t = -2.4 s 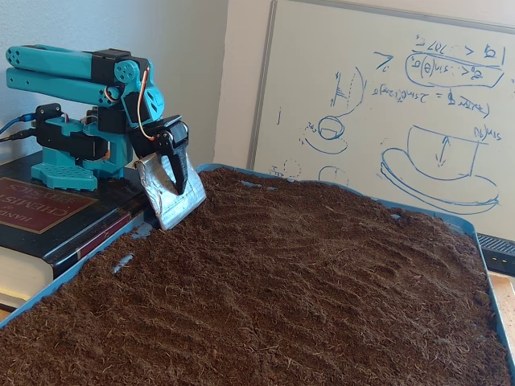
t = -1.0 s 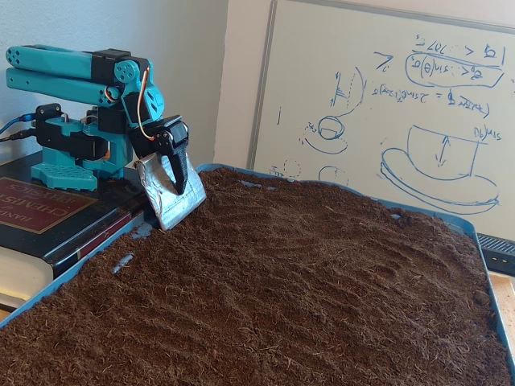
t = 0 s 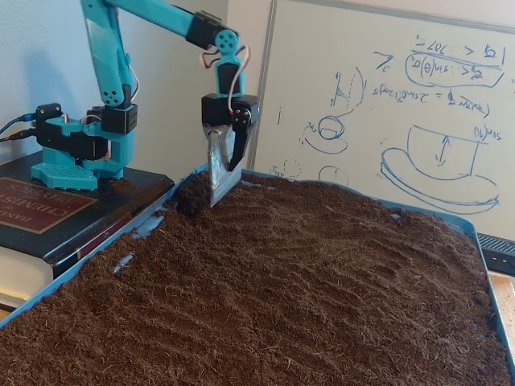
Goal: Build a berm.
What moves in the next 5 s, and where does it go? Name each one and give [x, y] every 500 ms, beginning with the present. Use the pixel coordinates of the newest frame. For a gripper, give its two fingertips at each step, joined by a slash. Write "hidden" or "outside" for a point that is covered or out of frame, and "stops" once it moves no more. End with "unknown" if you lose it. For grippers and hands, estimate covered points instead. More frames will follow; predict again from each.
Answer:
silver metal scoop: [223, 165] [218, 173] [219, 183] [229, 194] [238, 204] [255, 204] [299, 188] [271, 146] [243, 175] [215, 203] [228, 197]
black robot gripper: [230, 170]/[224, 169] [223, 181]/[217, 178] [222, 193]/[217, 189] [234, 205]/[227, 201] [247, 214]/[240, 210] [264, 213]/[257, 210] [307, 196]/[300, 195] [279, 154]/[273, 153] [251, 183]/[244, 182] [223, 213]/[216, 211] [237, 205]/[229, 204]

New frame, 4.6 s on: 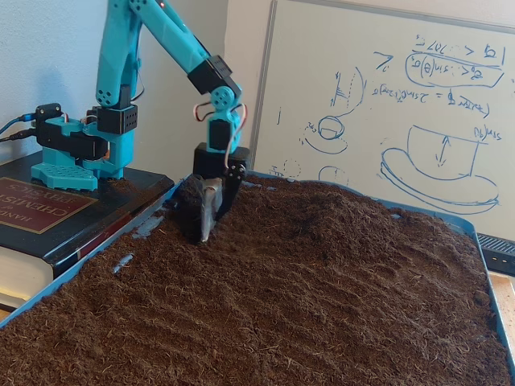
silver metal scoop: [209, 209] [233, 194] [257, 179] [248, 178] [192, 198] [185, 210] [211, 215] [238, 220] [223, 192] [204, 212] [225, 233]
black robot gripper: [217, 219]/[210, 216] [241, 202]/[234, 201] [266, 185]/[258, 185] [257, 183]/[250, 183] [199, 205]/[192, 203] [193, 217]/[186, 215] [221, 223]/[214, 221] [250, 228]/[241, 228] [232, 201]/[224, 199] [212, 218]/[205, 216] [236, 243]/[227, 240]

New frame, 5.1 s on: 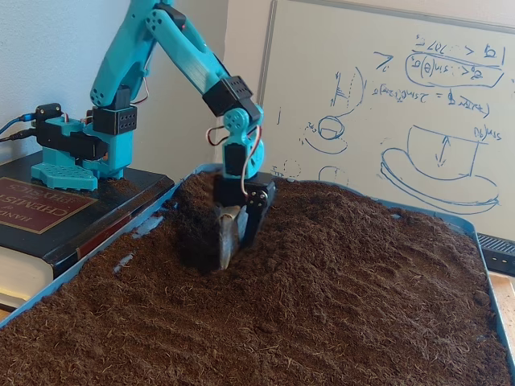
silver metal scoop: [231, 236] [261, 219] [246, 187] [204, 173] [201, 221] [241, 229] [260, 217] [257, 189] [238, 159] [231, 198] [243, 211]
black robot gripper: [242, 248]/[233, 244] [271, 229]/[263, 226] [254, 197]/[247, 194] [211, 180]/[204, 178] [209, 227]/[201, 225] [252, 238]/[243, 235] [270, 227]/[262, 224] [266, 198]/[258, 196] [246, 167]/[239, 166] [241, 203]/[234, 201] [255, 215]/[247, 214]

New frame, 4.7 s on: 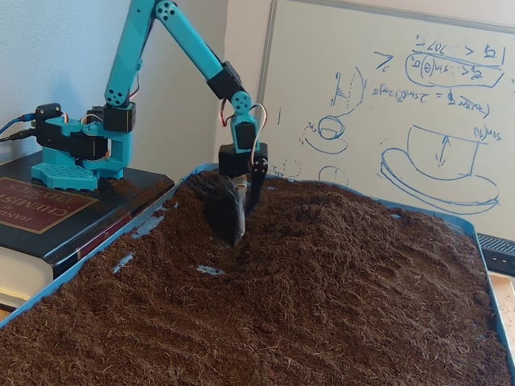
silver metal scoop: [237, 209] [246, 211] [255, 214] [262, 214] [290, 191] [318, 161] [379, 127] [397, 216] [397, 240] [383, 237] [356, 228]
black robot gripper: [249, 213]/[241, 211] [259, 216]/[251, 215] [269, 220]/[261, 219] [278, 221]/[269, 220] [309, 202]/[299, 202] [330, 163]/[323, 166] [389, 124]/[384, 129] [408, 214]/[403, 219] [407, 241]/[401, 245] [393, 240]/[386, 243] [367, 233]/[360, 236]

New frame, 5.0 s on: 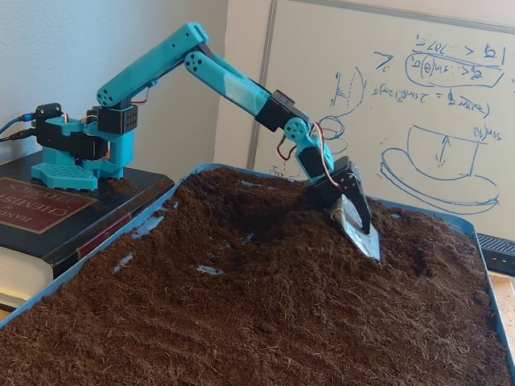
silver metal scoop: [356, 228] [337, 224] [334, 209] [347, 200] [373, 236] [351, 224] [330, 213] [324, 195] [380, 175] [413, 240] [383, 276]
black robot gripper: [367, 233]/[360, 236] [347, 230]/[340, 232] [344, 213]/[337, 215] [358, 201]/[351, 203] [386, 241]/[379, 243] [364, 232]/[356, 233] [341, 222]/[334, 222] [335, 205]/[328, 205] [390, 176]/[384, 179] [428, 237]/[421, 242] [397, 277]/[389, 280]

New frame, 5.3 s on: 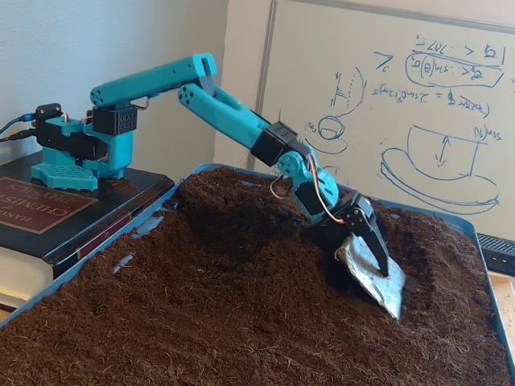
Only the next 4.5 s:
silver metal scoop: [373, 274] [343, 245] [319, 236] [321, 208] [371, 163] [387, 180] [347, 271] [330, 300] [323, 294] [317, 287]
black robot gripper: [385, 276]/[378, 279] [353, 252]/[346, 253] [328, 244]/[321, 245] [332, 216]/[325, 217] [385, 168]/[378, 171] [404, 188]/[396, 191] [362, 279]/[354, 280] [343, 307]/[335, 306] [336, 300]/[328, 300] [328, 294]/[321, 293]

